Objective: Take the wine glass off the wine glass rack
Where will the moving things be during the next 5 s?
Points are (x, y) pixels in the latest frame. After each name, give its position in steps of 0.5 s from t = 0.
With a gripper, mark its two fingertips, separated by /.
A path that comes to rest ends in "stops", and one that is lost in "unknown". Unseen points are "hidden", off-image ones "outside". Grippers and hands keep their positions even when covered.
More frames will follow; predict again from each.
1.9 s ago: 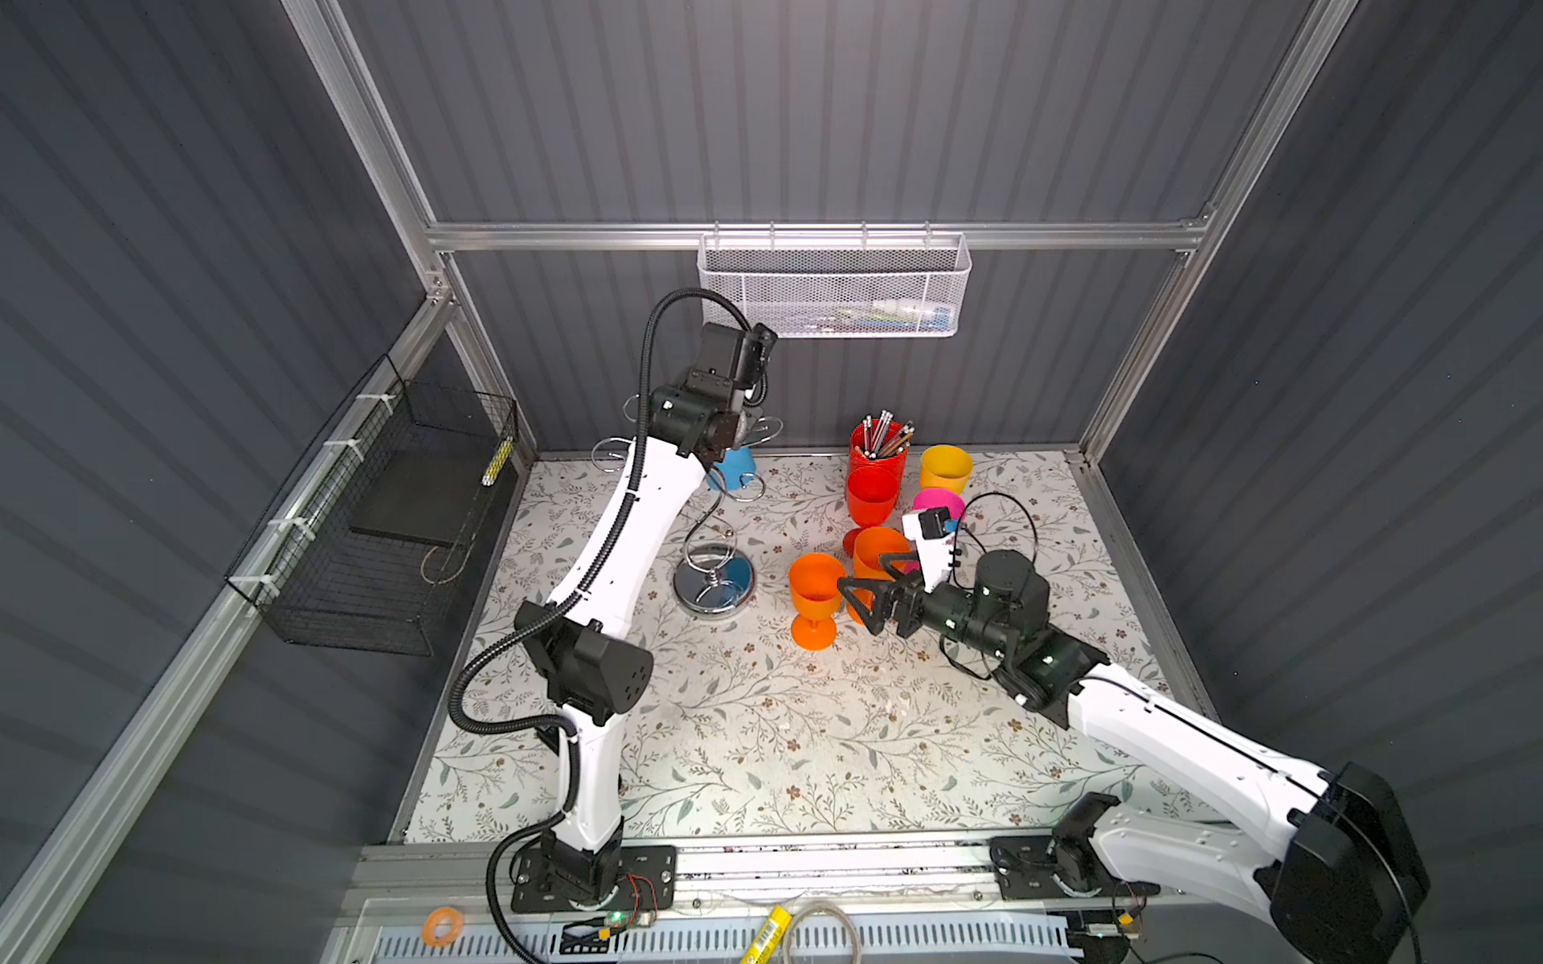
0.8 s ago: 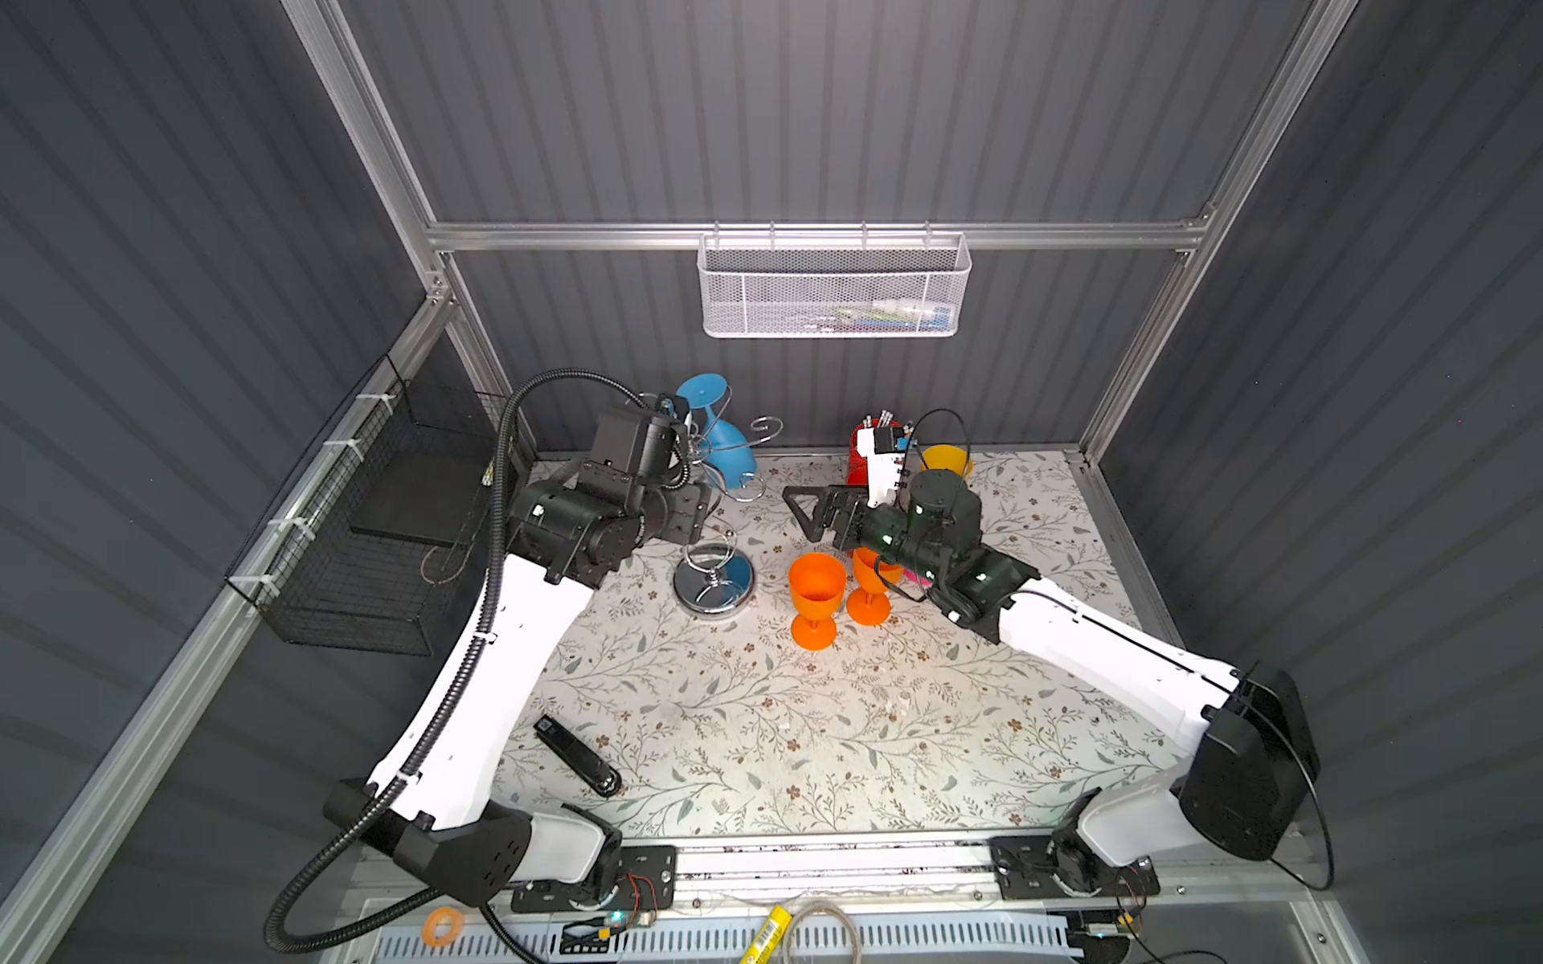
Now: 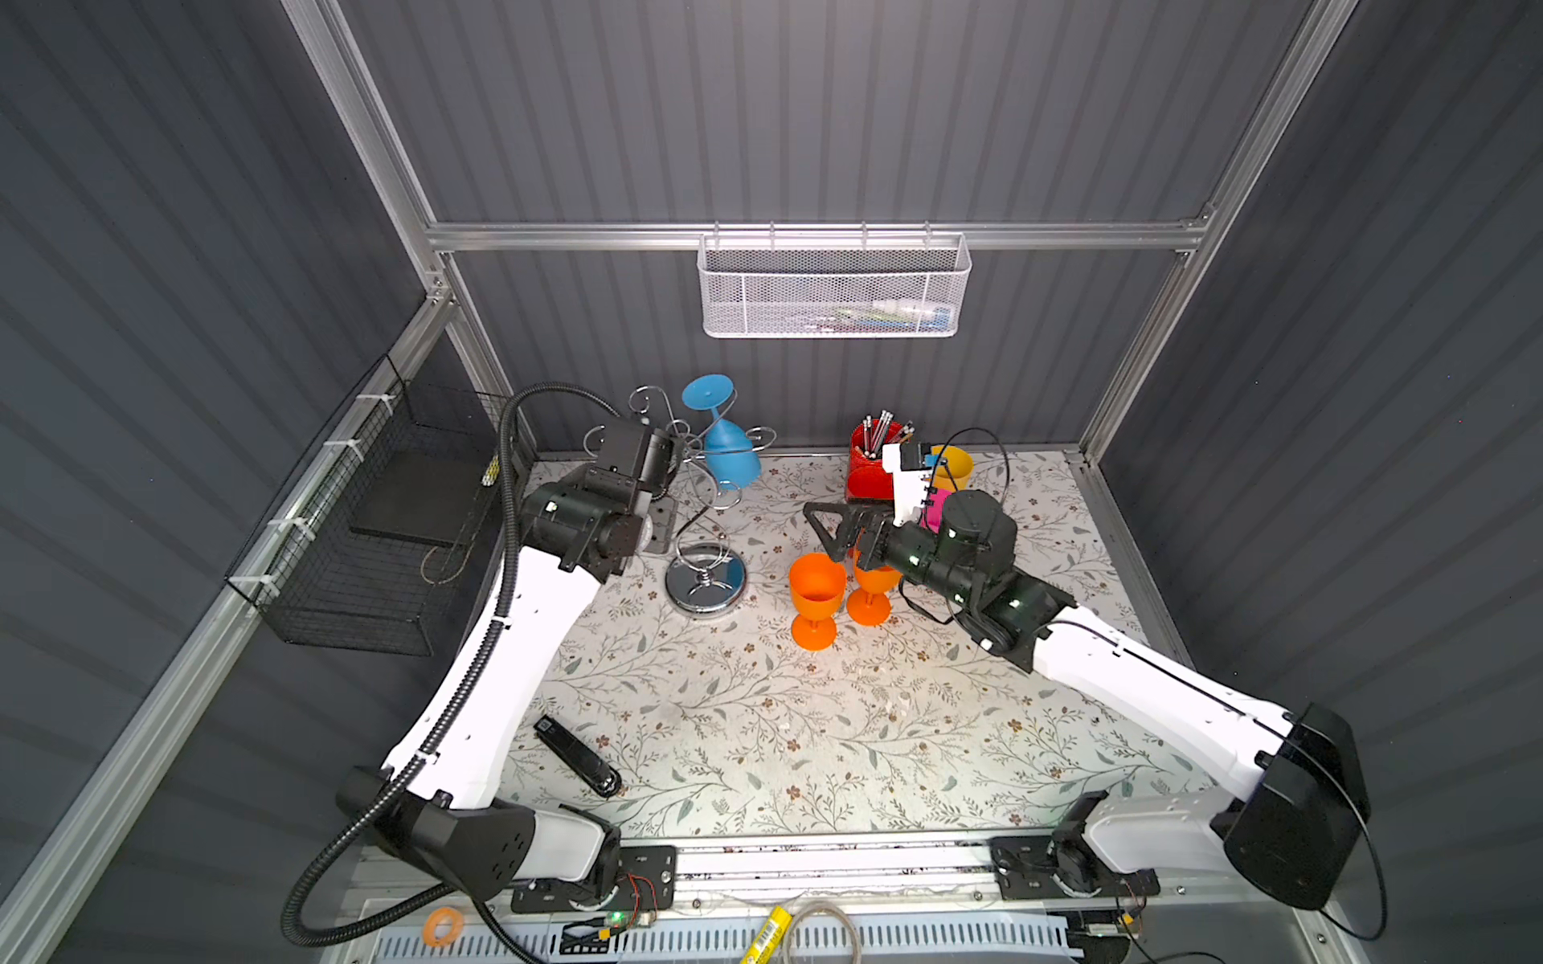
blue plastic wine glass: (723, 436) (735, 453) (734, 461) (733, 469) stops
robot's left gripper: (595, 503)/(649, 515) (560, 485)/(615, 489) (543, 464)/(597, 465) (550, 445)/(608, 444) (538, 460)/(610, 455) (589, 486)/(655, 493) (604, 489)/(668, 500) stops
robot's right gripper: (805, 508)/(845, 502) (815, 511)/(856, 503) (810, 512)/(852, 505) (777, 470)/(813, 475) (746, 412)/(762, 428) (738, 409)/(751, 424) (737, 415)/(748, 426) (737, 407)/(747, 417) (734, 404)/(743, 412) stops

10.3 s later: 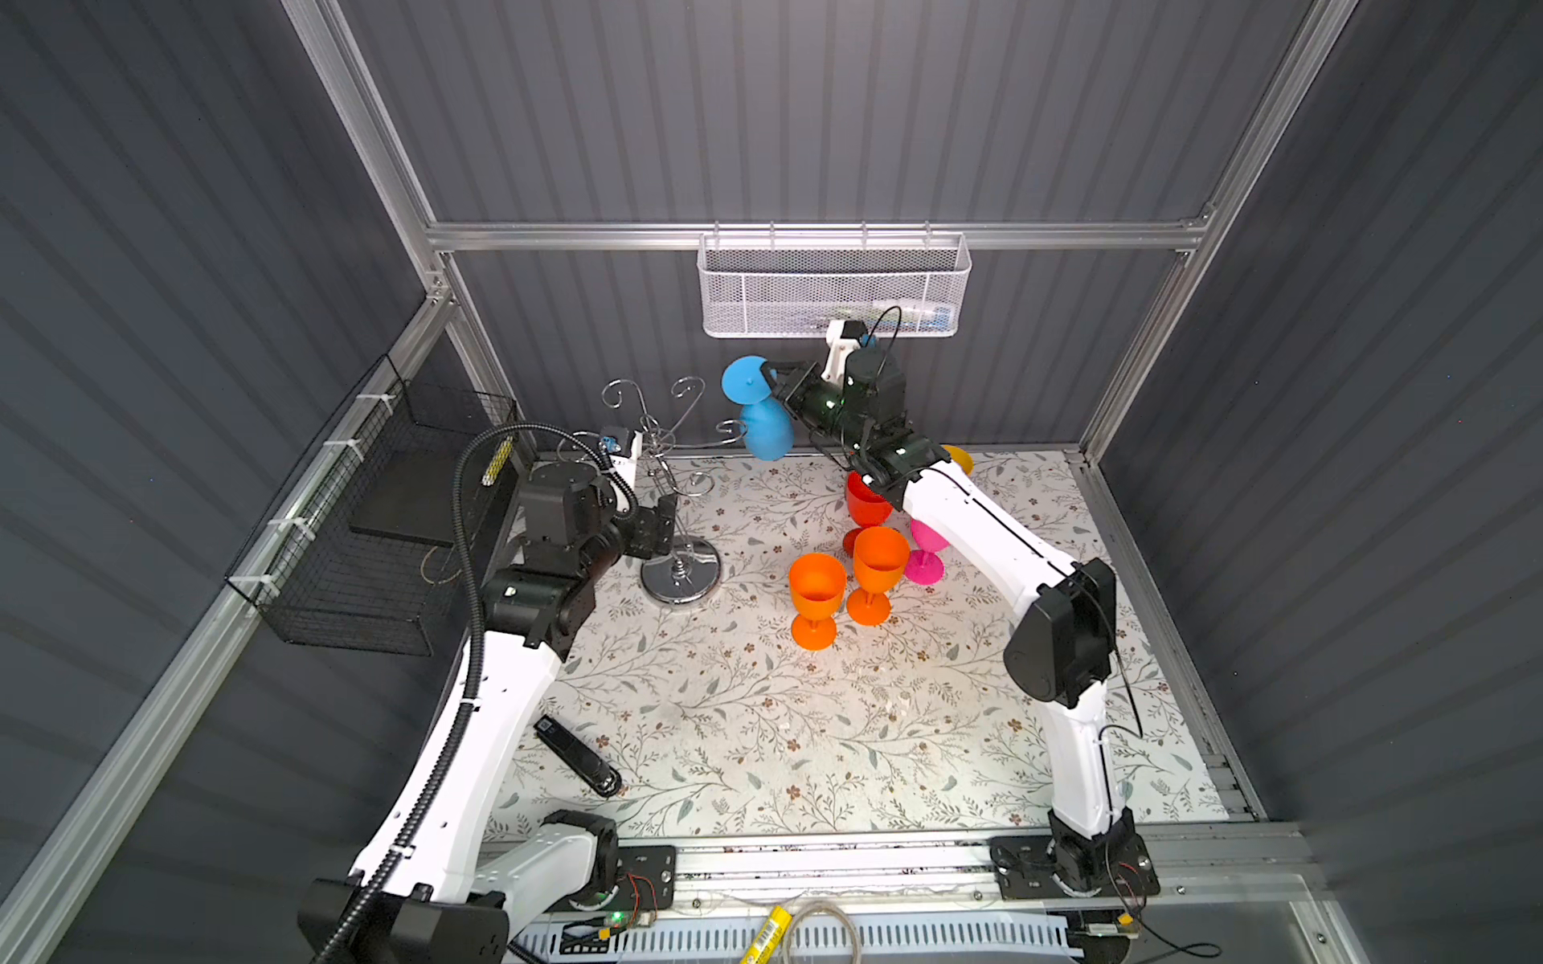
blue plastic wine glass: (762, 412) (821, 425) (860, 466) (873, 498) (876, 511) (883, 513) (887, 513) (872, 523) (869, 518) (890, 510) (920, 504)
robot's left gripper: (617, 486)/(678, 500) (615, 488)/(680, 503) (737, 500)/(792, 550) (854, 527)/(874, 574) (860, 515)/(871, 544) (864, 499)/(867, 506) (865, 498)/(866, 501) (828, 501)/(830, 503) (788, 498)/(791, 499) (799, 493)/(801, 493) (781, 489)/(819, 498)
robot's right gripper: (760, 366)/(761, 368) (826, 382)/(827, 383) (875, 442)/(877, 442) (876, 468)/(878, 469) (876, 472)/(877, 473) (880, 472)/(882, 474) (882, 469)/(886, 473) (948, 430)/(964, 449) (943, 489)/(960, 495) (909, 508)/(918, 511) (901, 505)/(902, 505)

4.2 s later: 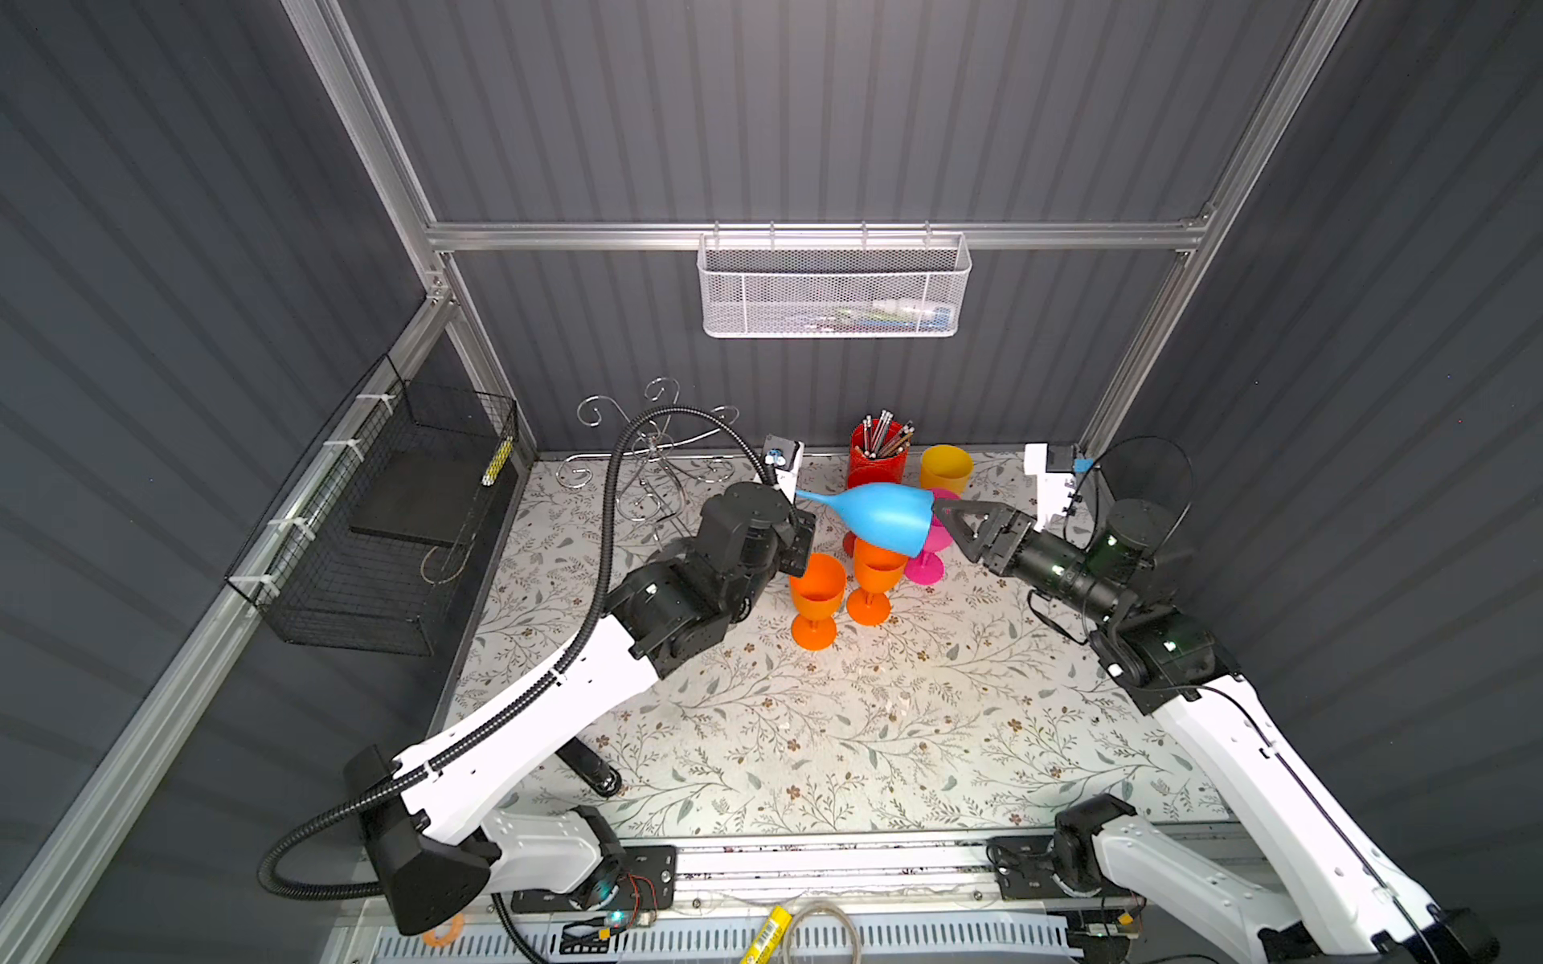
blue plastic wine glass: (870, 513) (900, 508) (930, 502) (942, 537) (899, 631) (844, 679) (826, 687) stops
robot's left gripper: (791, 498)/(793, 498) (798, 495)/(801, 495) (766, 489)/(827, 506) (723, 459)/(794, 473) (743, 420)/(811, 433) (733, 413)/(799, 425) (724, 403)/(793, 415) (691, 399)/(766, 414) (743, 500)/(803, 528) (717, 618)/(773, 648) (608, 653)/(675, 639)
robot's right gripper: (934, 504)/(949, 509) (897, 511)/(899, 512) (910, 505)/(911, 505) (961, 537)/(963, 537) (894, 645)/(896, 643) (838, 695)/(840, 693) (808, 699)/(822, 685) (787, 682)/(833, 635) (936, 565)/(1003, 548) (1023, 582)/(1090, 600) (1025, 603)/(1091, 621)

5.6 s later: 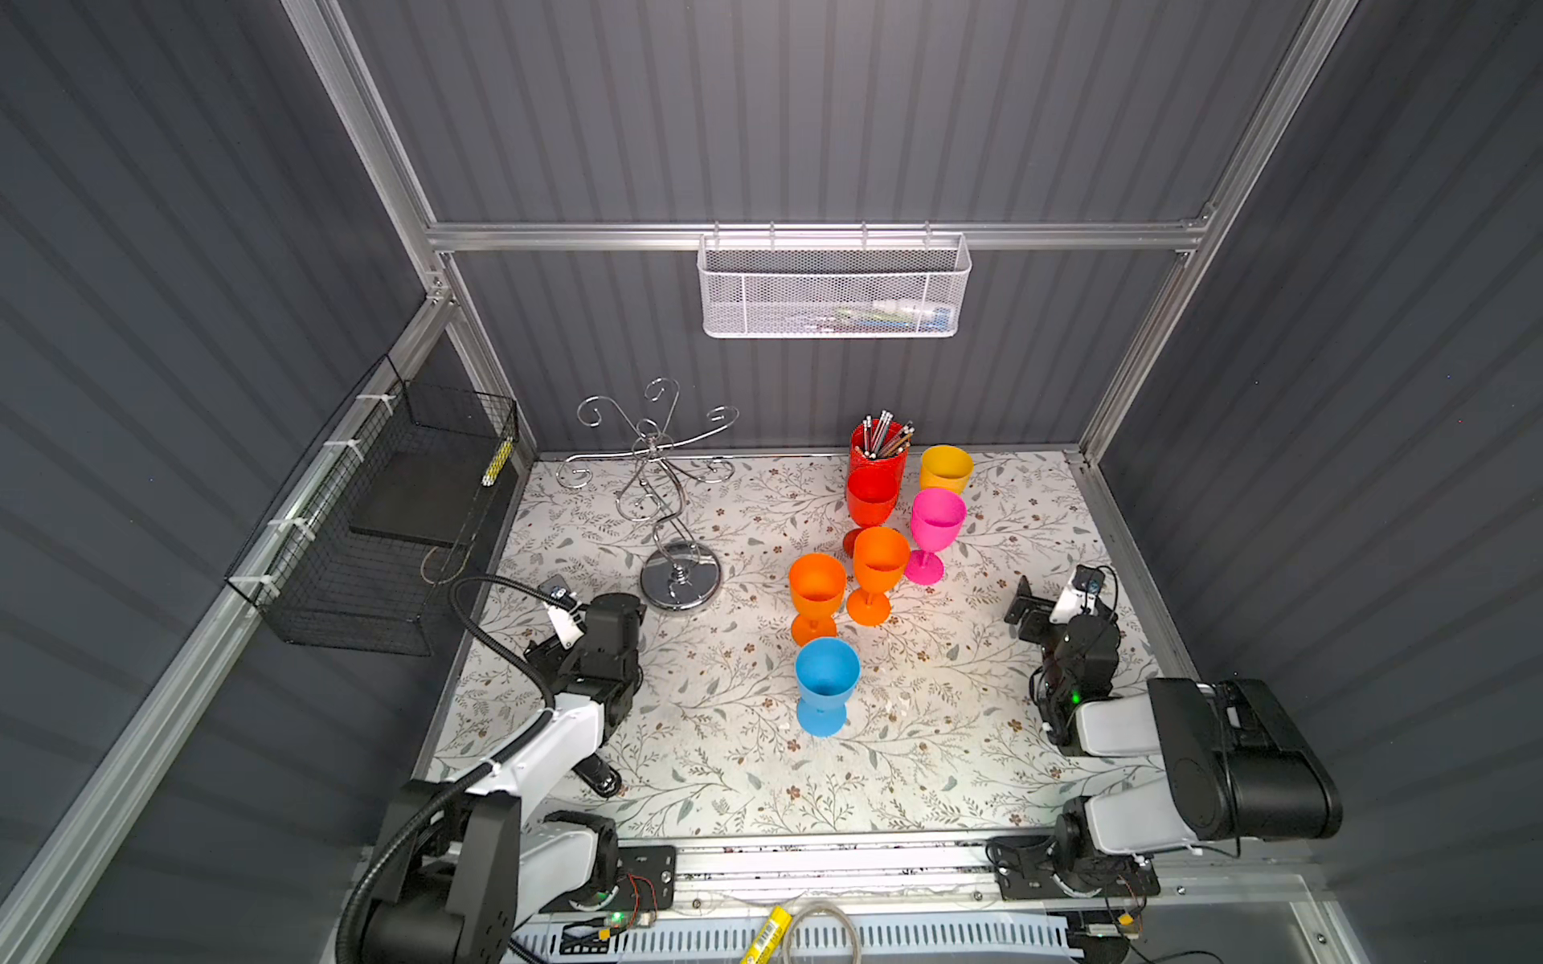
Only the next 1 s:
robot's left gripper: (536, 642)/(593, 607) (573, 613)/(633, 600) (593, 583)/(650, 577)

